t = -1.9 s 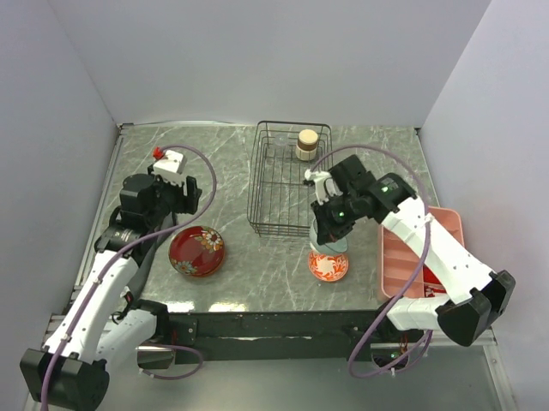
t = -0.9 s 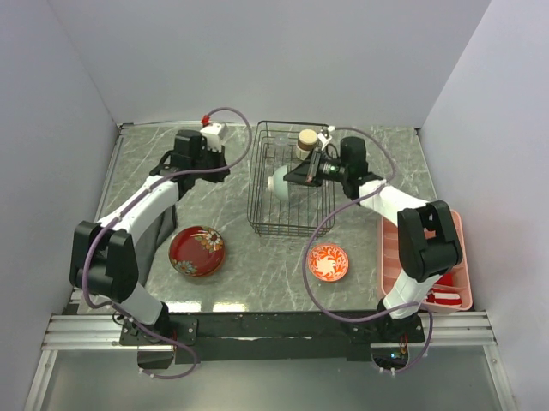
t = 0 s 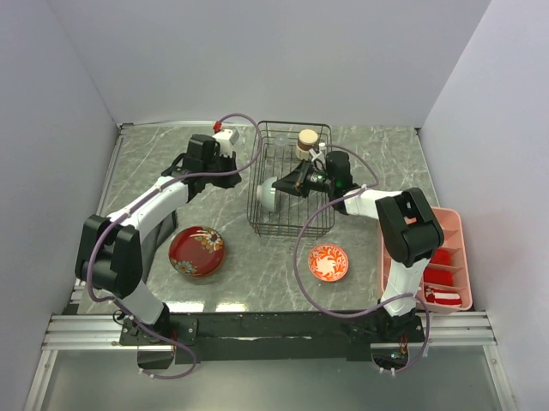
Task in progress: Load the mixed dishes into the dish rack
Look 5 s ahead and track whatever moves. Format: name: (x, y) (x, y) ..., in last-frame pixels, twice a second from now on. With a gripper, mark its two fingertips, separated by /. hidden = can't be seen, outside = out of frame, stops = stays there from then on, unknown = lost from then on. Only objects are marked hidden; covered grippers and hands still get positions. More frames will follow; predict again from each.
pale green bowl: (269, 194) (286, 198) (301, 200) (307, 200) stops
orange and white patterned bowl: (328, 262) (328, 262) (328, 262) (328, 262) (328, 262) (327, 262) (322, 259) (305, 233) (283, 196) (266, 195) (265, 196)
robot's left gripper: (241, 179)/(241, 179) (238, 184)/(238, 184) (224, 178)/(237, 183) (188, 169)/(204, 174) (189, 177)/(206, 183) (188, 192)/(204, 198) (180, 191)/(198, 196) (189, 191)/(205, 197) (189, 158)/(206, 163) (190, 154)/(208, 159) (193, 155)/(211, 160)
robot's right gripper: (273, 185)/(273, 185) (283, 186)/(285, 187) (308, 184)/(315, 184) (290, 188)/(292, 187) (307, 214)/(314, 193) (334, 293)/(324, 272) (328, 280)/(328, 280) (310, 258)/(310, 258) (282, 184)/(282, 184) (270, 191)/(270, 191) (269, 190)/(269, 190)

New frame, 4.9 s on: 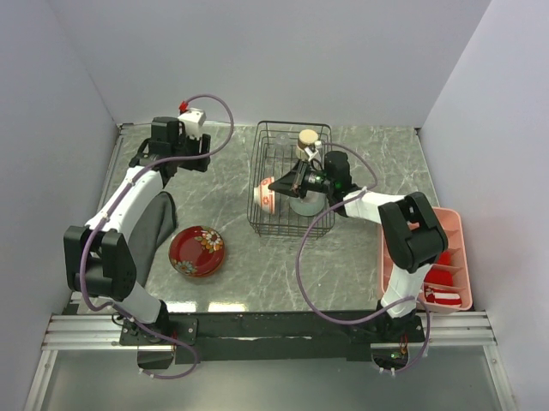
orange and white patterned bowl: (265, 195) (265, 199) (274, 202) (282, 205) (282, 207) (280, 205) (280, 205) (280, 205) (280, 205) (281, 205) (280, 213)
robot's left gripper: (192, 155)/(210, 160) (196, 156)/(214, 162) (198, 158)/(216, 164) (206, 159)/(223, 165) (214, 160)/(231, 167) (213, 159)/(231, 166) (208, 165)/(227, 172) stops
robot's right gripper: (269, 186)/(269, 186) (269, 188)/(269, 188) (275, 192)/(275, 193) (293, 194)/(300, 197) (289, 204)/(294, 206) (294, 199)/(304, 195) (276, 196)/(287, 174) (266, 205)/(273, 181) (267, 208)/(274, 188) (268, 203)/(273, 190) (267, 207)/(273, 194)

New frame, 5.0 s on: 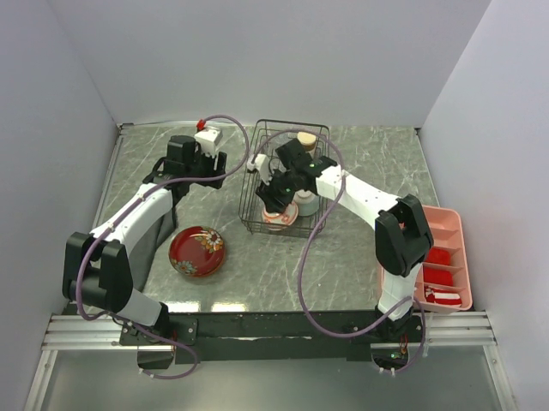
red floral plate: (196, 250) (196, 250) (196, 250) (196, 250) (197, 250) (198, 249) (196, 242) (199, 238) (198, 243) (199, 245) (213, 224)
robot's left gripper: (207, 168)/(225, 175) (207, 169)/(226, 176) (207, 169)/(226, 176) (190, 196)/(203, 206) (187, 230)/(196, 242) (191, 227)/(193, 229) (189, 216)/(189, 217) (199, 214)/(199, 214) (200, 218)/(200, 218) (199, 220)/(199, 220) (179, 177)/(184, 181)
robot's right gripper: (268, 211)/(273, 198) (258, 208)/(265, 196) (262, 211)/(272, 194) (283, 159)/(303, 143) (288, 180)/(307, 168) (289, 186)/(308, 174) (286, 185)/(304, 173) (262, 195)/(271, 181) (225, 217)/(226, 199) (213, 231)/(211, 222) (213, 223)/(213, 223)

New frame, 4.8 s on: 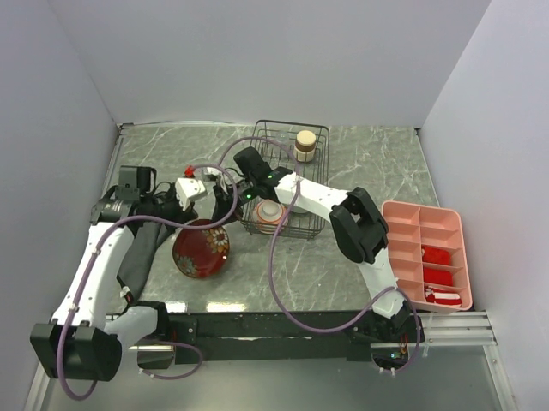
pale green bowl: (301, 197) (301, 197) (301, 197) (301, 197) (314, 194) (315, 194) (316, 193) (316, 193) (313, 195) stops
orange and white patterned bowl: (269, 217) (269, 217) (269, 217) (269, 217) (292, 217) stops
red floral plate: (201, 248) (233, 187) (275, 156) (328, 142) (352, 137) (339, 140) (330, 147) (326, 153) stops
black wire dish rack: (285, 180) (285, 180) (285, 180) (285, 180) (301, 179) stops
robot's left gripper: (198, 216)/(198, 216) (149, 146)/(149, 146) (206, 178)/(206, 178) (235, 205)/(235, 205) (267, 216)/(267, 216) (253, 220)/(257, 224) (230, 202)/(234, 205) (219, 204)/(228, 210) (191, 208)/(205, 217) (187, 225)/(196, 234) (189, 235)/(195, 241)
robot's right gripper: (211, 226)/(211, 226) (230, 182)/(230, 182) (297, 147)/(297, 147) (349, 144)/(349, 144) (373, 140)/(373, 140) (356, 145)/(356, 145) (349, 139)/(349, 139) (337, 147)/(340, 147) (321, 130)/(343, 127) (310, 156)/(339, 147) (309, 162)/(337, 153)

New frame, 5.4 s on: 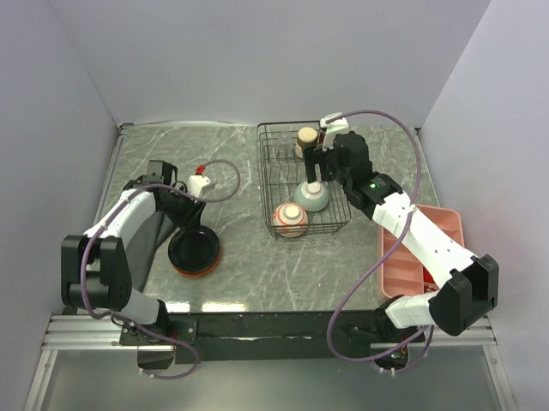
black plate: (194, 249) (194, 250) (199, 248) (204, 243) (205, 238) (208, 237) (212, 233) (221, 217) (236, 190) (250, 163) (291, 129)
robot's left gripper: (193, 220)/(200, 228) (187, 228)/(197, 239) (195, 229)/(195, 229) (194, 222)/(194, 222) (195, 215)/(195, 215) (196, 219)/(196, 219) (200, 215)/(200, 215) (201, 206)/(201, 206) (202, 196)/(204, 198) (188, 150)/(202, 160) (198, 160)/(210, 162)
robot's right gripper: (308, 164)/(336, 155) (308, 166)/(336, 157) (309, 167)/(336, 159) (307, 172)/(334, 163) (283, 177)/(306, 164) (234, 214)/(240, 196) (224, 217)/(225, 202) (222, 219)/(223, 215) (227, 208)/(227, 206) (259, 158)/(260, 156) (303, 125)/(306, 124)

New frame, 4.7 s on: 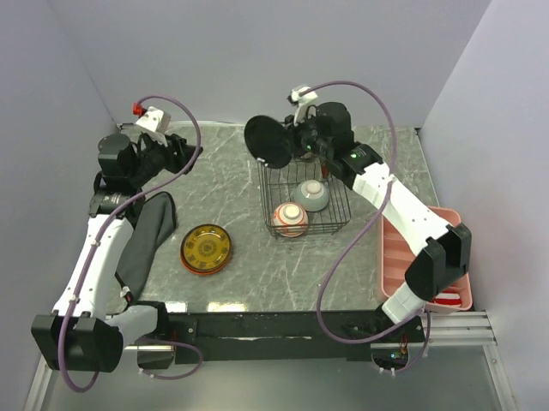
black plate: (269, 142) (307, 120) (326, 125) (323, 142) (320, 149) (319, 152) stops
robot's left gripper: (187, 141)/(202, 147) (200, 165)/(212, 166) (195, 170)/(208, 171) (192, 177)/(206, 177) (190, 179)/(204, 179) (188, 180)/(203, 180) (187, 191)/(204, 192) (187, 209)/(207, 219) (186, 224)/(204, 238) (191, 227)/(198, 234) (197, 219)/(197, 219)
robot's right gripper: (279, 139)/(281, 138) (320, 121)/(322, 121) (336, 126)/(338, 126) (328, 140)/(330, 140) (325, 147)/(327, 146) (326, 152)/(328, 151) (316, 152)/(332, 150) (306, 147)/(337, 141) (299, 188)/(324, 174) (302, 192)/(326, 179) (299, 192)/(322, 179)

